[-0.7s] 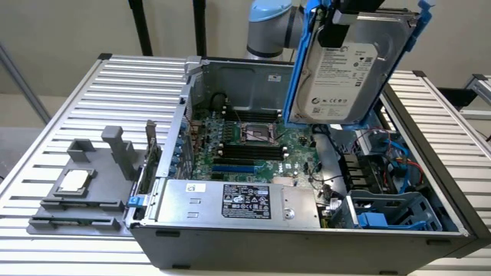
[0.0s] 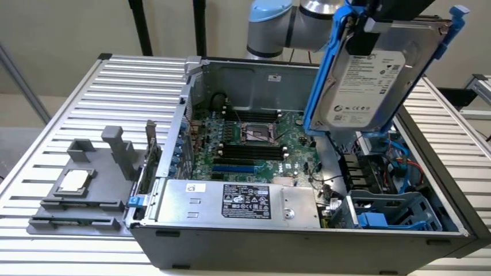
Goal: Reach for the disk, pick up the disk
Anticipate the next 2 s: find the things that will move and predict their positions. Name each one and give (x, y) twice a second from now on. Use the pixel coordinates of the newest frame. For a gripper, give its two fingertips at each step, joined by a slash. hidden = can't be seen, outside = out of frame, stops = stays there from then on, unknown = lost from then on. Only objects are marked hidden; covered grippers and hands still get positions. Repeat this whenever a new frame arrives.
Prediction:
hard disk in blue caddy: (374, 76) (391, 82) (408, 88) (424, 94) (439, 101)
gripper: (351, 38)/(359, 51) (370, 44)/(380, 56) (391, 49)/(402, 62) (411, 55)/(424, 69) (430, 63)/(443, 78)

